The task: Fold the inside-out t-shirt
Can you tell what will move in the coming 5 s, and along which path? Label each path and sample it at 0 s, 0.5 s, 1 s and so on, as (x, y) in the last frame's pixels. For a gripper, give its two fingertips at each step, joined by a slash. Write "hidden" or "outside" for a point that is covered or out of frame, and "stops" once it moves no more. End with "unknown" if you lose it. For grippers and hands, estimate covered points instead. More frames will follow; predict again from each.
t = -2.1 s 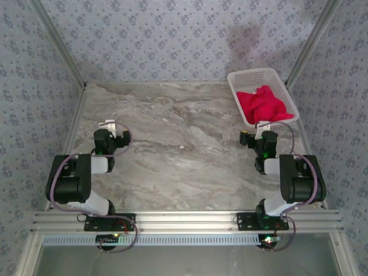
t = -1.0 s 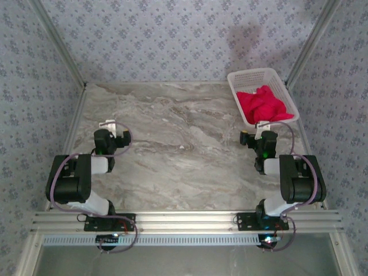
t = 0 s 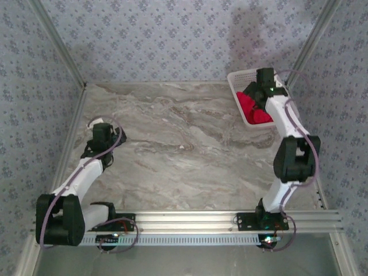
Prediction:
red t-shirt: (263, 106) (263, 106) (262, 106) (259, 101) (251, 86) (210, 113) (212, 127) (212, 127) (211, 125) (197, 114) (191, 107)
robot's left gripper: (99, 140)/(118, 131) (95, 143)/(113, 131) (94, 143)/(112, 131) (95, 144)/(112, 133) (98, 146)/(115, 135) (99, 146)/(116, 135) (130, 141)/(147, 135) (158, 134)/(173, 133) (160, 132)/(160, 132) (143, 112)/(143, 112) (100, 80)/(100, 80)
robot's right gripper: (252, 92)/(266, 105) (257, 106)/(260, 110) (258, 100)/(258, 100) (256, 69)/(256, 69) (254, 23)/(254, 23) (171, 74)/(174, 74) (209, 121)/(225, 125) (232, 142)/(246, 150) (228, 138)/(239, 144) (240, 109)/(240, 109) (233, 63)/(233, 63)

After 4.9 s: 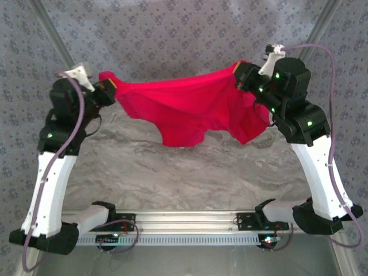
red t-shirt: (193, 104) (184, 118) (175, 132) (174, 135) (174, 135) (163, 111) (141, 110) (157, 137) (157, 144) (157, 144) (174, 145)
robot's left gripper: (111, 82)/(111, 82) (97, 89)/(97, 89) (122, 117)/(122, 117) (122, 118)/(123, 118) (122, 120)/(122, 120) (88, 84)/(88, 84) (48, 66)/(48, 66) (117, 76)/(130, 70) (117, 124)/(132, 118) (122, 163)/(133, 154) (142, 114)/(153, 109)
robot's right gripper: (239, 66)/(239, 66) (215, 78)/(215, 78) (205, 103)/(216, 107) (200, 122)/(210, 125) (204, 115)/(204, 115) (224, 68)/(224, 68) (239, 70)/(239, 70) (217, 94)/(229, 102) (189, 112)/(198, 115) (195, 125)/(202, 128) (201, 161)/(210, 162)

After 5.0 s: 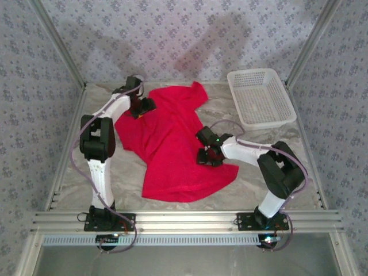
red t-shirt: (174, 145) (175, 145) (173, 141) (171, 136) (169, 131) (171, 133) (171, 135) (174, 145) stops
robot's left gripper: (142, 115)/(153, 109) (106, 144)/(114, 134) (123, 144)/(127, 137) (120, 100)/(120, 100) (105, 119)/(118, 120) (114, 119)/(126, 113) (131, 112)/(133, 110) (121, 109)/(126, 106) (125, 135)/(136, 132) (143, 156)/(153, 154) (145, 156)/(153, 153)
robot's right gripper: (201, 161)/(210, 162) (194, 130)/(204, 132) (188, 129)/(197, 131) (195, 132)/(201, 134) (195, 132)/(202, 134) (179, 146)/(186, 146) (169, 169)/(175, 168) (189, 184)/(195, 182) (196, 187)/(204, 184) (206, 186)/(215, 185) (203, 182)/(206, 182)

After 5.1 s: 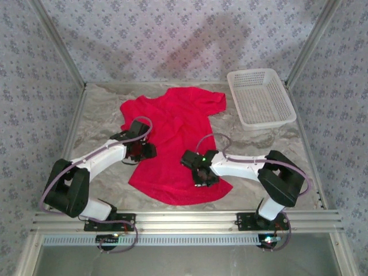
red t-shirt: (175, 146) (176, 146) (176, 145) (177, 144) (180, 140) (181, 136) (179, 134) (174, 125) (169, 121) (175, 127) (185, 135)
robot's left gripper: (145, 156)/(153, 154) (155, 149)/(164, 150) (184, 161)/(194, 176) (170, 148)/(178, 156) (168, 147)/(168, 147) (196, 132)/(196, 132) (191, 127)/(191, 127) (191, 97)/(191, 97) (179, 99)/(179, 99) (145, 104)/(145, 104) (144, 130)/(144, 130)
robot's right gripper: (203, 182)/(206, 182) (204, 169)/(204, 169) (208, 155)/(208, 155) (219, 146)/(219, 146) (223, 141)/(223, 141) (228, 125)/(237, 129) (197, 149)/(197, 149) (169, 122)/(183, 128) (180, 132)/(180, 132) (178, 121)/(178, 121) (189, 107)/(189, 107)

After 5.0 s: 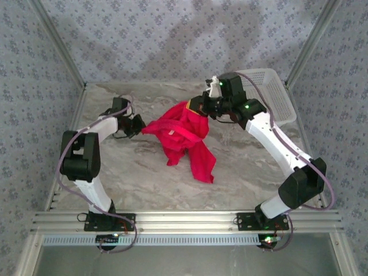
red t-shirt: (185, 135) (188, 135) (187, 130) (182, 126) (175, 130) (161, 135) (162, 134) (163, 132) (172, 126) (188, 126) (193, 135)
robot's left gripper: (145, 128)/(145, 128) (145, 127)/(158, 126) (160, 112)/(174, 119) (154, 82)/(154, 82) (143, 112)/(143, 112) (138, 116)/(138, 116) (135, 115)/(135, 115) (130, 117)/(130, 117) (133, 102)/(133, 102) (145, 110)/(147, 109) (171, 128)/(177, 127)
robot's right gripper: (188, 106)/(188, 106) (188, 108)/(188, 108) (184, 109)/(184, 109) (190, 110)/(190, 110) (208, 118)/(208, 118) (191, 122)/(192, 122) (148, 128)/(160, 129) (162, 127)/(162, 127) (196, 99)/(196, 99) (208, 112)/(208, 112) (205, 115)/(205, 115)

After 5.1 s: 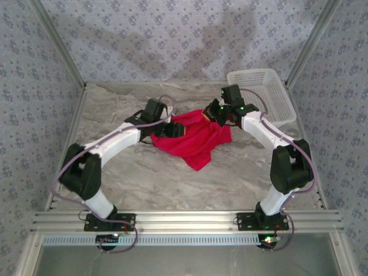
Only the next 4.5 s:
red t-shirt: (194, 137) (193, 135) (191, 130) (186, 129) (184, 132) (185, 138) (180, 136) (176, 138) (171, 141) (168, 143)
robot's left gripper: (177, 132)/(183, 131) (180, 126)/(189, 125) (182, 121)/(182, 121) (149, 89)/(149, 89) (157, 127)/(157, 127) (158, 124)/(158, 124) (149, 122)/(149, 122) (146, 106)/(146, 106) (150, 117)/(150, 117) (150, 116)/(150, 116)
robot's right gripper: (204, 114)/(204, 114) (200, 107)/(200, 107) (212, 107)/(212, 107) (219, 119)/(219, 119) (210, 128)/(220, 134) (176, 127)/(187, 127) (187, 119)/(187, 119) (209, 98)/(209, 98) (204, 125)/(210, 126) (166, 147)/(177, 147)

